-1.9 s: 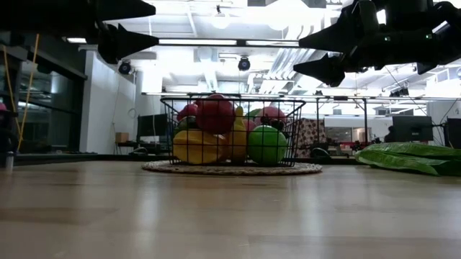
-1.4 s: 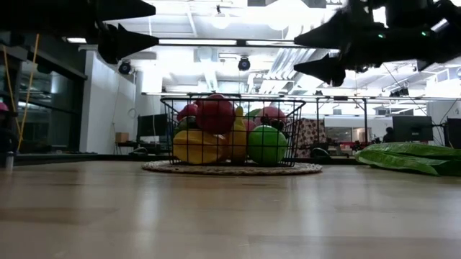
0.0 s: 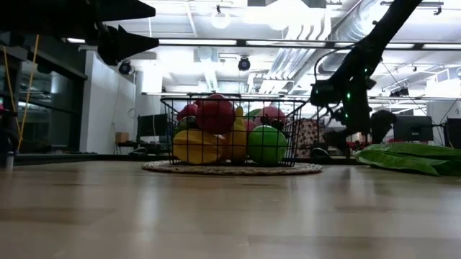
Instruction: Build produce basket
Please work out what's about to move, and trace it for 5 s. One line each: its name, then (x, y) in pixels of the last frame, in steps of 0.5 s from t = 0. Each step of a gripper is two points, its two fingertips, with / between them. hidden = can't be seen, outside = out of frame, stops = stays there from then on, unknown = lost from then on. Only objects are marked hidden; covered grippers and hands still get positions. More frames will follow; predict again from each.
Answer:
green leafy vegetable: (416, 159) (416, 159) (420, 158) (394, 119) (362, 88) (308, 89) (267, 91) (274, 94) (282, 97) (288, 99) (288, 99)
robot's right gripper: (347, 158)/(374, 149) (351, 161)/(378, 151) (363, 161)/(379, 156) (353, 145)/(363, 141) (305, 66)/(311, 68) (245, 54)/(248, 53) (221, 91)/(224, 88) (230, 103)/(233, 100) (231, 104)/(236, 96) (223, 101)/(227, 95) (262, 52)/(266, 52)

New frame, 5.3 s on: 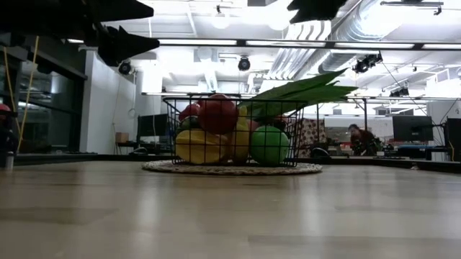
robot's left gripper: (159, 42)/(154, 13) (159, 40)/(155, 11) (159, 40)/(155, 11) (149, 54)/(146, 40) (143, 61)/(143, 61) (139, 62)/(139, 62) (121, 55)/(121, 55) (115, 52)/(115, 52) stops
robot's right gripper: (286, 16)/(289, 26) (294, 5)/(294, 22) (296, 10)/(296, 29) (296, 14)/(296, 33) (297, 18)/(297, 37) (298, 25)/(298, 43) (298, 25)/(298, 44) (298, 24)/(298, 43) (303, 32)/(304, 40) (327, 34)/(327, 35) (354, 33)/(354, 33)

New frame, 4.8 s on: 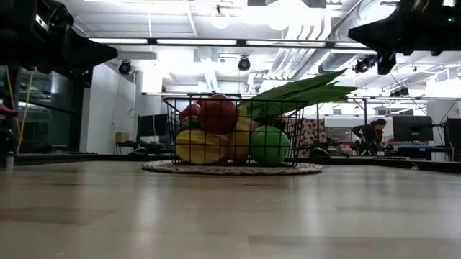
robot's right gripper: (346, 34)/(346, 34) (358, 39)/(358, 39) (357, 68)/(357, 68) stops

